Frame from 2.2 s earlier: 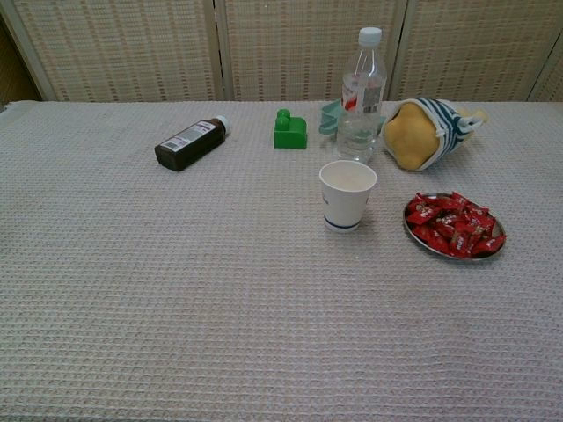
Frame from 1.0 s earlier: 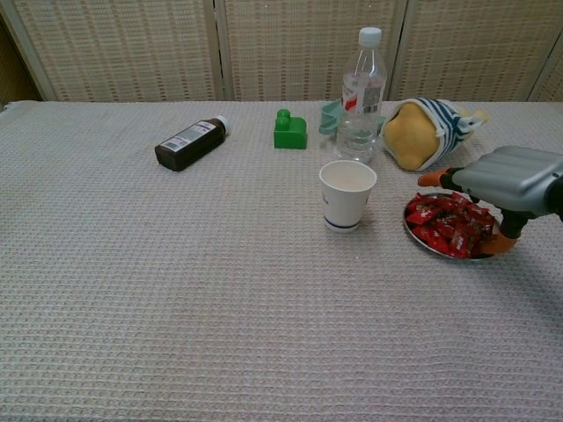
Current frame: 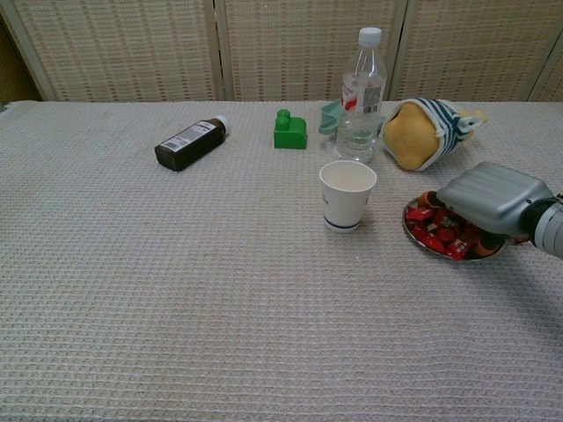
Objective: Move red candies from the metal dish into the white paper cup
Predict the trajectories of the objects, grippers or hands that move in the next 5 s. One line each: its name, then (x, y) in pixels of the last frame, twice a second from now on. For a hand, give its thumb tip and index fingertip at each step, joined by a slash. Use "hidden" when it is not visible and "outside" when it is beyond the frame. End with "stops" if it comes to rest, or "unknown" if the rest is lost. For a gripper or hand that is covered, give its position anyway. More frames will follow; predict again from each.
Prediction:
handful of red candies: (452, 222) (451, 222) (451, 222) (451, 215) (438, 168) (367, 149) (349, 157) (343, 167) (342, 187) (345, 199) (345, 199)
red wrapped candy: (516, 239) (540, 263) stops
red wrapped candy: (419, 214) (416, 212) (404, 214) (393, 211) stops
five-fingered robot hand: (475, 249)/(421, 207) (471, 245)/(420, 208) (468, 244)/(426, 210) (466, 230)/(435, 208) (428, 183)/(419, 171) (363, 162)/(354, 153) (354, 172)/(335, 154) (356, 176)/(325, 147) (365, 185)/(322, 142) (406, 200)/(350, 139) (457, 228)/(398, 161)

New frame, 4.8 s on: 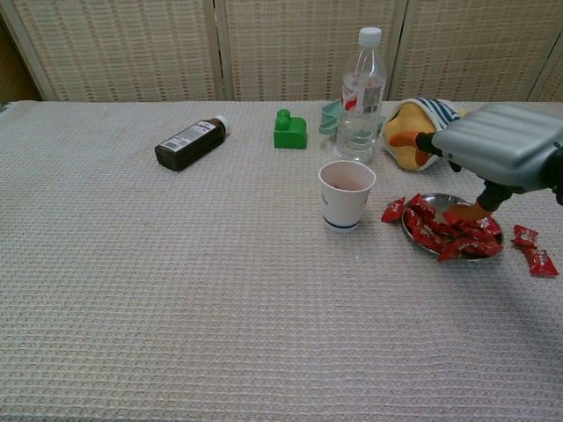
handful of red candies: (431, 223) (431, 223) (432, 223) (433, 224) (433, 224) (433, 225) (436, 227) hidden hidden (444, 195) (402, 122)
five-fingered robot hand: (449, 210)/(390, 142) (471, 256)/(411, 191) (457, 256)/(401, 192) (449, 250)/(403, 206) (445, 242)/(411, 217) (439, 234)/(410, 218) (440, 236)/(411, 222) (444, 239)/(423, 228) (433, 224)/(427, 220) (425, 197)/(420, 192) (387, 128)/(378, 124)

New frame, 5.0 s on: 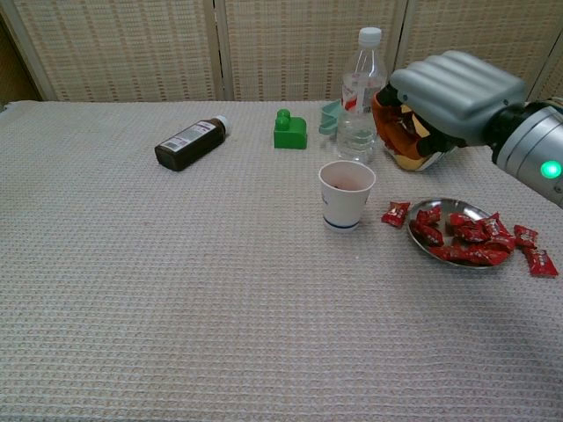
handful of red candies: (402, 122) (361, 149) (353, 163) (339, 188) stops
red wrapped candy: (525, 236) (525, 236) hidden (525, 236) (525, 236) (525, 236) (525, 237) (526, 237) (529, 231) (507, 206) (394, 160)
five-fingered robot hand: (387, 128)/(378, 124) (347, 152)/(341, 149) (346, 165)/(335, 155) (366, 178)/(334, 132) (434, 175)/(397, 123) (526, 218)/(497, 191) (553, 246)/(531, 224) (537, 250)/(512, 225) (532, 244)/(514, 225) (504, 217)/(496, 202) (394, 169)/(383, 148)

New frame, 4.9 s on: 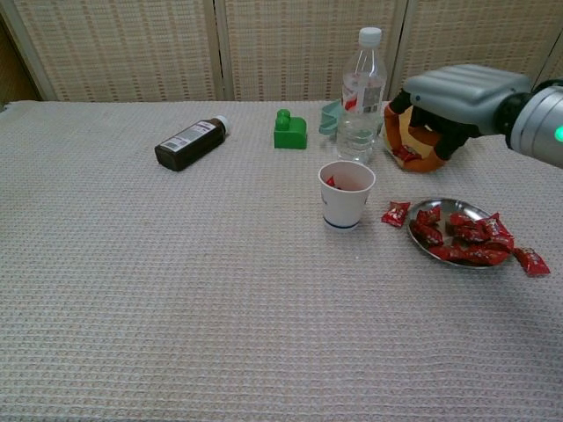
red wrapped candy: (406, 154) (345, 185) stops
red wrapped candy: (530, 261) (530, 261) (530, 261) (530, 261) (524, 258) (520, 257) (523, 255) (498, 219) (399, 155) (364, 173) (344, 184)
five-fingered robot hand: (404, 165)/(397, 149) (353, 185)/(327, 145) (495, 230)/(459, 189) (561, 274)/(539, 239) (539, 275)/(515, 246) (530, 267)/(507, 243) (525, 265)/(516, 245) (499, 229)/(492, 209) (403, 163)/(394, 141) (383, 171)/(363, 136) (386, 187)/(362, 151)

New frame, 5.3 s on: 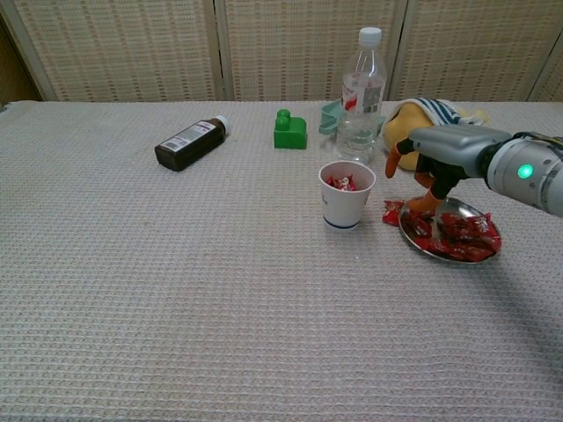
round metal dish: (449, 229) (450, 229) (454, 230) (461, 232) stops
red wrapped candy: (393, 212) (393, 212) (392, 213) (391, 213) (392, 214) (397, 207) (390, 176) (357, 159) (340, 177) stops
red wrapped candy: (423, 210) (424, 210) (429, 210) (435, 211) stops
five-fingered robot hand: (408, 205)/(389, 177) (392, 216)/(378, 192) (393, 219)/(381, 196) (396, 221)/(383, 198) (394, 224)/(386, 205) (395, 216)/(393, 202) (386, 183)/(387, 169) (366, 162)/(359, 135) (403, 185)/(381, 149) (458, 210)/(440, 188) (452, 222)/(440, 207)

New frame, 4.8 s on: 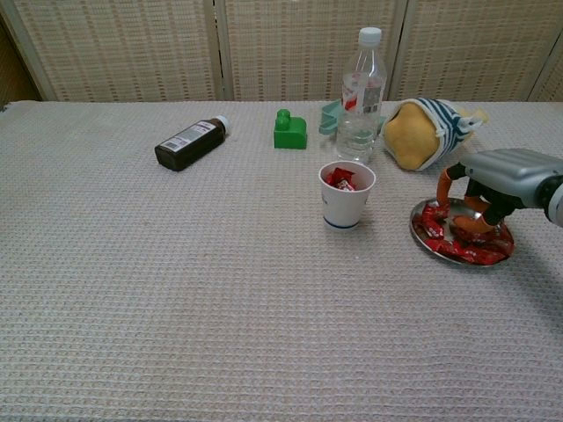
red wrapped candy: (435, 212) (434, 215) (433, 217) (432, 222) (437, 215) (408, 180) (354, 159) (343, 177) (350, 178) stops
five-fingered robot hand: (455, 221)/(442, 205) (448, 224)/(438, 210) (443, 223)/(430, 207) (438, 229)/(426, 213) (441, 223)/(432, 209) (412, 189)/(404, 175) (358, 168)/(351, 153) (354, 182)/(343, 161) (391, 187)/(369, 156) (448, 234)/(427, 206) (444, 243)/(430, 224)

